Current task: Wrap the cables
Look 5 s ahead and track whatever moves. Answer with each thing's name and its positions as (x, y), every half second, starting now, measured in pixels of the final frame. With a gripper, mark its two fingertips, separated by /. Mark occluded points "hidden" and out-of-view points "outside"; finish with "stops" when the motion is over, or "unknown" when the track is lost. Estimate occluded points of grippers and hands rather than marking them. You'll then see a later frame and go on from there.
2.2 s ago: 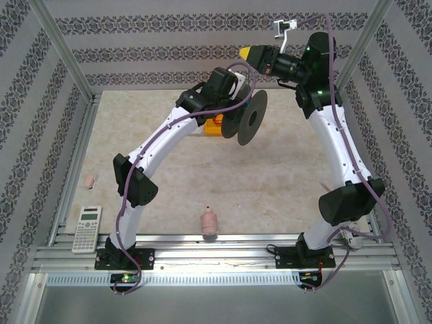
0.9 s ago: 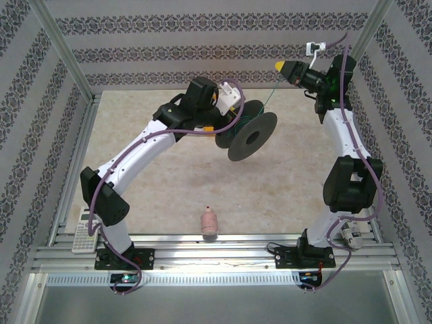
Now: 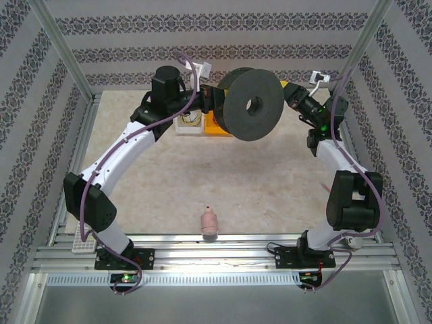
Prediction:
dark grey spool: (248, 104) (241, 89) (237, 87) (238, 96) (241, 112) (235, 119) (225, 123) (219, 127) (218, 129) (220, 131) (225, 135)
thin green cable: (248, 104) (241, 91) (237, 89) (238, 97) (241, 111) (234, 117) (224, 122) (218, 125) (218, 127) (221, 127) (229, 127)
robot's left gripper: (227, 92)/(228, 92) (216, 83)/(217, 83) (209, 80)/(210, 80) (217, 85)/(217, 85) (220, 103)/(220, 104) (215, 101)/(216, 101) (214, 111)/(215, 112) (212, 110)/(213, 110) (213, 113)/(214, 114) (215, 116)/(216, 116) (215, 117)/(216, 118)
robot's right gripper: (280, 83)/(280, 83) (267, 89)/(267, 89) (250, 95)/(250, 95) (267, 89)/(267, 89) (279, 79)/(279, 81) (282, 78)/(285, 81) (247, 103)/(261, 90) (229, 121)/(240, 113) (231, 117)/(236, 115) (239, 104)/(240, 104) (273, 92)/(273, 92)

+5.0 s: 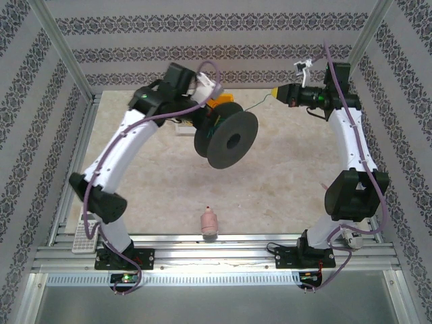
dark grey spool: (225, 135) (219, 112) (213, 88) (209, 98) (211, 99) (219, 89) (219, 87) (220, 84) (221, 81) (223, 78) (225, 77)
thin green cable: (229, 127) (221, 109) (213, 92) (208, 100) (210, 101) (218, 92) (218, 90) (218, 87) (220, 84) (222, 81) (224, 79)
robot's left gripper: (216, 118)/(217, 119) (194, 88)/(195, 88) (191, 78)/(192, 78) (191, 84)/(192, 83) (190, 91)/(191, 90) (194, 84)/(195, 83) (194, 83)/(195, 82) (197, 79)/(198, 79) (198, 77)/(199, 77) (200, 75)/(201, 74) (202, 74)/(203, 73)
robot's right gripper: (273, 92)/(273, 92) (257, 114)/(257, 114) (228, 124)/(228, 123) (220, 130)/(220, 130) (225, 126)/(226, 126) (221, 123)/(221, 123) (217, 120)/(217, 120) (212, 115)/(212, 115) (213, 110)/(214, 110) (215, 107)/(216, 107) (217, 103)/(217, 103)

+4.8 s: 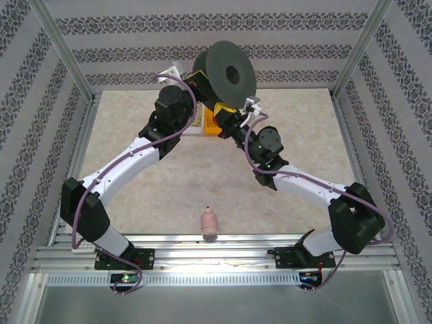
dark grey spool: (224, 76) (229, 80) (236, 88) (221, 99) (231, 114) (234, 120) (233, 122) (232, 132) (227, 148) (214, 159) (208, 164)
thin green cable: (223, 79) (227, 82) (234, 89) (218, 101) (229, 115) (233, 120) (232, 123) (231, 132) (227, 149) (214, 160) (208, 164)
robot's left gripper: (201, 74)/(202, 73) (207, 77)/(208, 77) (214, 82)/(215, 82) (197, 86)/(198, 86) (215, 94)/(216, 94) (221, 102)/(221, 102) (219, 102)/(221, 102) (166, 96)/(185, 92) (137, 108)/(161, 104) (129, 128)/(155, 125) (132, 137)/(157, 134)
robot's right gripper: (216, 105)/(216, 105) (216, 103)/(216, 103) (223, 116)/(226, 115) (251, 120)/(264, 113) (256, 120)/(265, 122) (255, 120)/(260, 120) (256, 120)/(256, 120) (255, 127)/(255, 127) (242, 141)/(242, 141) (227, 152)/(227, 152) (226, 155)/(229, 157)

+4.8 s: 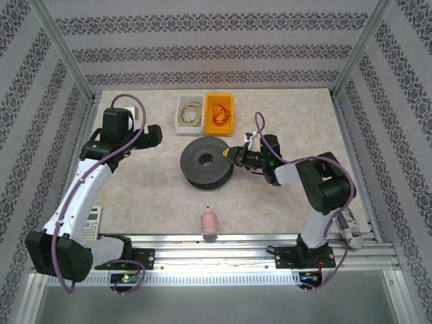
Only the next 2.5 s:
robot's left gripper: (131, 136)/(156, 132) (133, 139)/(157, 136) (125, 152)/(150, 149) (123, 160)/(147, 157) (123, 155)/(146, 153) (123, 154)/(146, 152)
robot's right gripper: (224, 154)/(224, 154) (229, 158)/(240, 164) (269, 140)/(293, 138) (281, 159)/(304, 159) (280, 147)/(302, 148) (279, 147)/(302, 148)

